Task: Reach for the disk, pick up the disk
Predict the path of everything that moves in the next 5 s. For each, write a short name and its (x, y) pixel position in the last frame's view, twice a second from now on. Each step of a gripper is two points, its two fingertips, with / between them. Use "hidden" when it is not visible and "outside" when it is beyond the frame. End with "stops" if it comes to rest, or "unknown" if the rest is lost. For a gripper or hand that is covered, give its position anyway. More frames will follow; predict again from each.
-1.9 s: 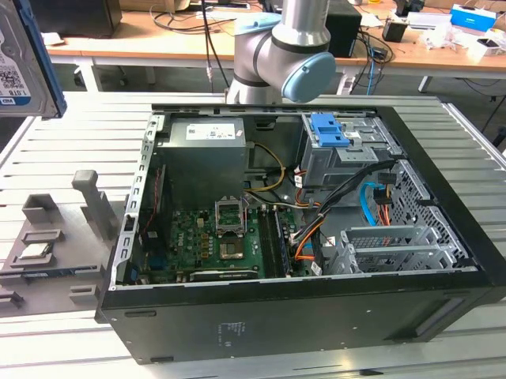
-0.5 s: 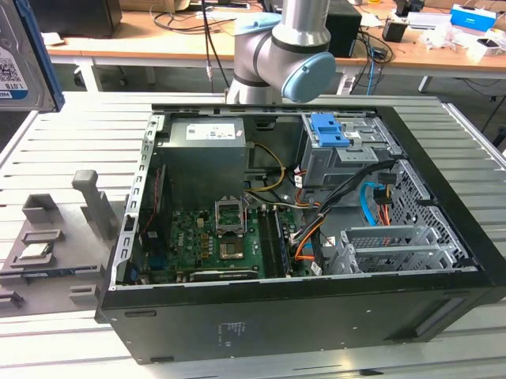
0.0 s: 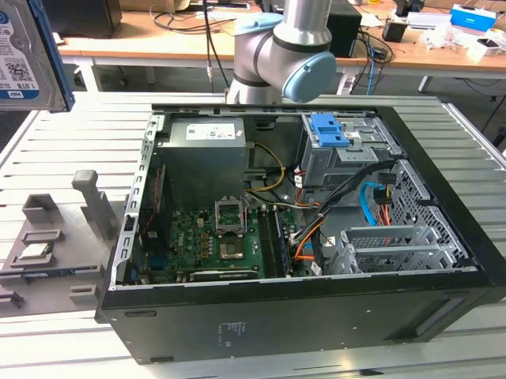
hard disk in blue caddy: (10, 44) (20, 44) (29, 43) (38, 43) (67, 43) (96, 43) (126, 43) (149, 43) (164, 42) (178, 42) (191, 42)
black robot gripper: outside outside outside outside outside outside outside (118, 24)/(122, 17) (134, 24)/(137, 17) (149, 24)/(152, 17) (164, 24)/(166, 17)

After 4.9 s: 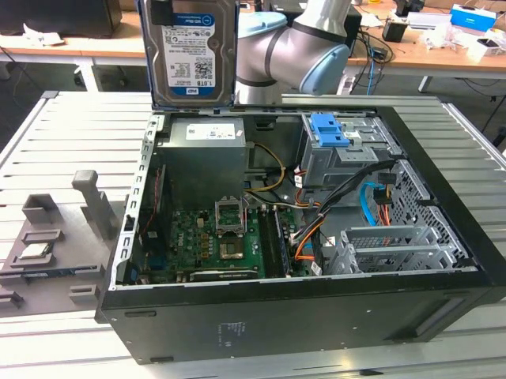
hard disk in blue caddy: (190, 42) (197, 42) (207, 42) (218, 42) (221, 42) (223, 43) (224, 46) (224, 49) (224, 52) (224, 54) (224, 57)
black robot gripper: (162, 24)/(164, 17) (169, 24)/(172, 17) (180, 24)/(182, 17) (193, 24)/(195, 17) (196, 24)/(198, 17) (198, 25)/(200, 18) (198, 28)/(200, 21) (198, 31)/(200, 24) (198, 34)/(199, 26) (198, 35)/(199, 27) (197, 38)/(199, 30)

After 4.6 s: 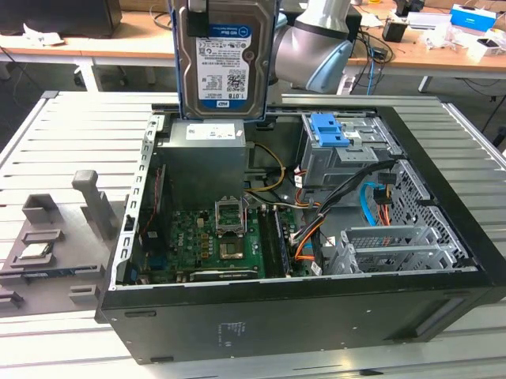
hard disk in blue caddy: (224, 54) (224, 58) (224, 61) (224, 64) (225, 67) (225, 71) (225, 74) (225, 79) (225, 81) (225, 88) (225, 95)
black robot gripper: (198, 36)/(199, 28) (197, 38)/(199, 30) (197, 41)/(198, 33) (196, 44)/(198, 36) (196, 47)/(198, 39) (196, 51)/(197, 43) (195, 55)/(197, 46) (195, 60)/(197, 51) (195, 63)/(196, 54) (194, 71)/(196, 62) (194, 79)/(196, 69)

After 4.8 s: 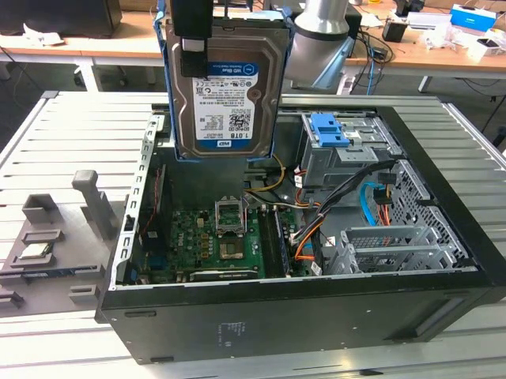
hard disk in blue caddy: (225, 92) (225, 99) (225, 106) (225, 113) (225, 119) (226, 126) (226, 133) (226, 139) (226, 144) (227, 151) (227, 158)
black robot gripper: (194, 76)/(196, 66) (194, 83)/(196, 74) (194, 91)/(197, 81) (195, 99)/(197, 88) (195, 107)/(198, 96) (194, 114)/(197, 103) (194, 122)/(196, 111) (193, 129)/(196, 116) (193, 135)/(195, 122) (192, 143)/(195, 130) (192, 151)/(194, 138)

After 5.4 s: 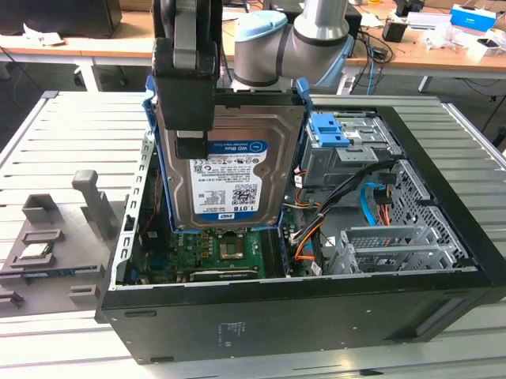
hard disk in blue caddy: (228, 163) (239, 164) (250, 166) (263, 167) (279, 166) (295, 166) (309, 166) (324, 166) (338, 165) (353, 165) (368, 164)
black robot gripper: (191, 157)/(194, 144) (203, 159)/(205, 146) (214, 161)/(216, 147) (228, 162)/(230, 148) (244, 162)/(245, 148) (263, 162)/(263, 148) (278, 162)/(277, 148) (294, 162)/(292, 148) (310, 162)/(308, 147) (327, 161)/(323, 147) (343, 161)/(339, 147)

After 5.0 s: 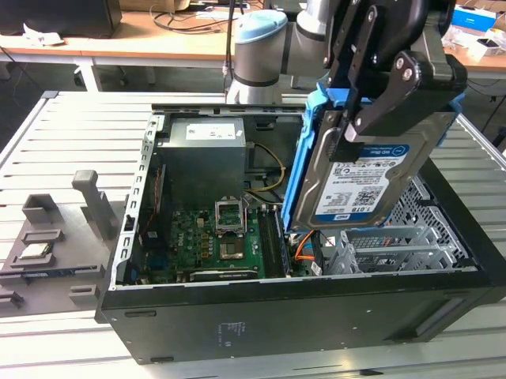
hard disk in blue caddy: (368, 164) (382, 164) (396, 164) (411, 164) (423, 165) (434, 167) (444, 169) (449, 172) (445, 173) (440, 175) (436, 178)
black robot gripper: (343, 161)/(339, 147) (360, 161)/(356, 147) (378, 161)/(372, 147) (395, 160)/(389, 147) (409, 162)/(402, 148) (420, 164)/(413, 151) (432, 167)/(425, 154) (437, 170)/(430, 157) (433, 172)/(426, 159) (428, 174)/(422, 162) (424, 178)/(418, 165)

